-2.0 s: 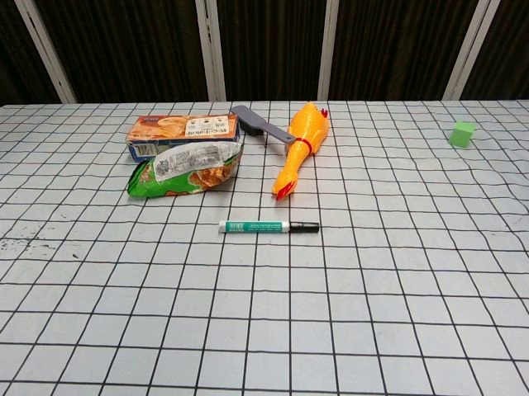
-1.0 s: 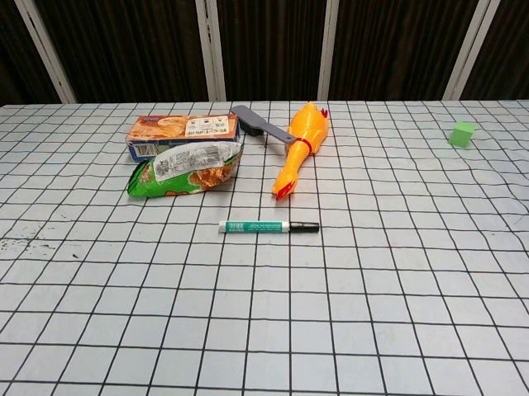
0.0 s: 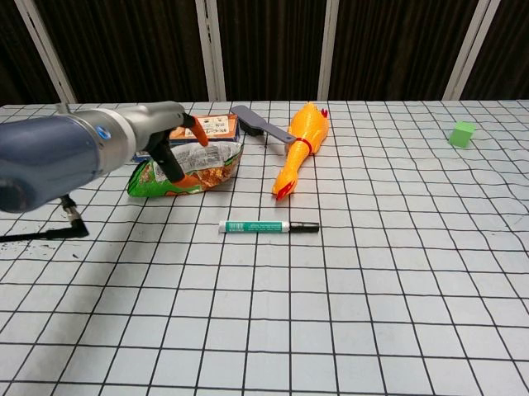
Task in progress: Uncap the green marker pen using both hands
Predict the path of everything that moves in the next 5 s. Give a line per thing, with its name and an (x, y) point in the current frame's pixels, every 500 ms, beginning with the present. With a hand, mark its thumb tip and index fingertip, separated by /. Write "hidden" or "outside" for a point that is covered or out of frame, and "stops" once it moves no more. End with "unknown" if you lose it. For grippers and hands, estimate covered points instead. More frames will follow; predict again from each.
green and white marker pen: (260, 227) (260, 227) (260, 227) (260, 229) (261, 232) (261, 230) (255, 212) (253, 176) (269, 161) (295, 160) (303, 163)
black marker cap: (304, 228) (304, 228) (304, 228) (305, 229) (306, 231) (306, 231) (299, 215) (299, 176) (320, 162) (349, 163) (358, 165)
green snack bag: (187, 170) (189, 171) (194, 173) (203, 175) stops
left robot hand: (197, 181)/(205, 144) (233, 213)/(241, 189) (245, 231)/(250, 212) (258, 237)/(260, 220) (259, 237)/(260, 224) (258, 236)/(260, 223) (250, 218)/(253, 204) (246, 183)/(248, 168) (263, 167)/(265, 153) (291, 165)/(292, 151) (300, 168)/(301, 154)
right robot hand: outside outside outside outside outside outside outside outside (524, 172)/(527, 99) (449, 190)/(430, 110) (420, 182)/(398, 101)

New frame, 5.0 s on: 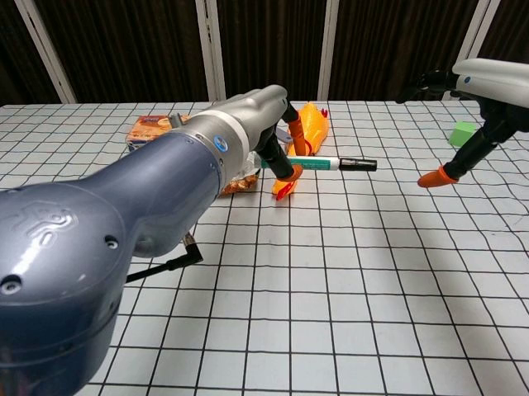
green and white marker pen: (303, 163) (304, 158) (292, 158) (286, 158) (289, 161) (294, 160) (296, 163) (298, 164) stops
black marker cap: (358, 165) (360, 158) (345, 158) (339, 158) (342, 161) (348, 159) (350, 162) (352, 163) stops
left robot hand: (300, 168)/(301, 154) (302, 163)/(303, 149) (289, 163)/(289, 149) (283, 163)/(284, 150) (286, 167)/(286, 153) (291, 166)/(291, 152) (293, 168)/(293, 154) (295, 170)/(295, 156) stops
right robot hand: (420, 182)/(398, 101) (404, 189)/(384, 116) (365, 186)/(354, 129) (359, 181)/(348, 126) (355, 177)/(347, 130) (354, 177)/(350, 140) (353, 176)/(352, 146) (354, 172)/(354, 151) (351, 171)/(352, 153) (351, 171)/(354, 156) (350, 171)/(356, 158)

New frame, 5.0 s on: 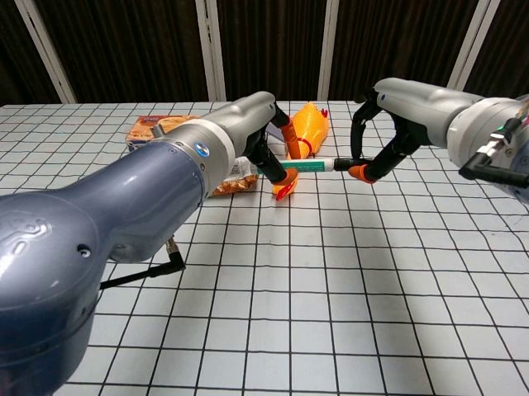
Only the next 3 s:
green and white marker pen: (299, 166) (294, 164) (267, 166) (194, 190) (187, 234) stops
black marker cap: (353, 165) (361, 164) (384, 172) (394, 222) (393, 215) stops
left robot hand: (296, 172)/(296, 158) (290, 170)/(291, 156) (257, 172)/(260, 158) (183, 186)/(195, 162) (162, 174)/(179, 111) (70, 148)/(95, 78) outside
right robot hand: (350, 171)/(356, 158) (359, 170)/(364, 157) (381, 178)/(386, 166) (412, 207)/(404, 175) (417, 212)/(412, 131) (458, 191)/(450, 103) outside

